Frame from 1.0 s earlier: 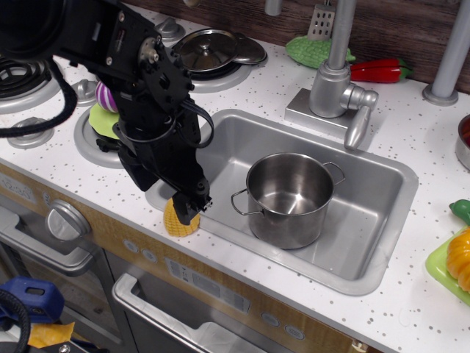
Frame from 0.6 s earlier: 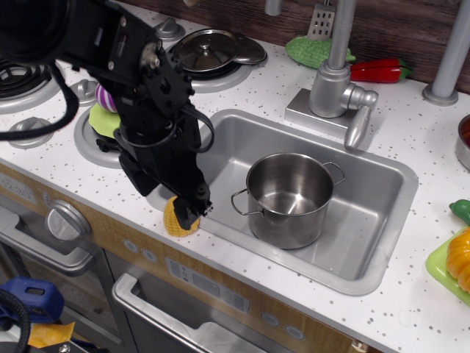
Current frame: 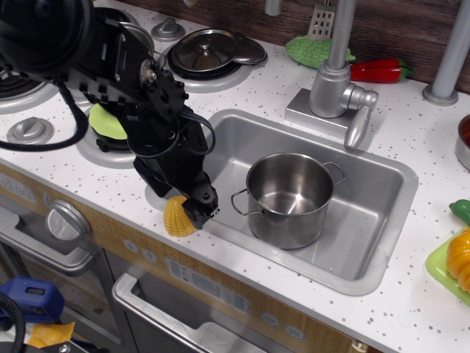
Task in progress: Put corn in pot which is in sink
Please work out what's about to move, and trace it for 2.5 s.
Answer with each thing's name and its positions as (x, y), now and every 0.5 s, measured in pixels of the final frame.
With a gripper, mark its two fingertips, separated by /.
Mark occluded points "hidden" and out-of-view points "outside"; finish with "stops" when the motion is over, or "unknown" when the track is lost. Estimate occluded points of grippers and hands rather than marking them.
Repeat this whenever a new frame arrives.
yellow toy corn: (181, 218) (181, 218) (179, 218) (217, 198) (270, 166) (297, 173)
black robot gripper: (161, 195)/(199, 227) (160, 206)/(196, 234) (164, 214)/(191, 233) (203, 193)/(231, 214) (258, 160)/(283, 182) (284, 166)/(311, 190)

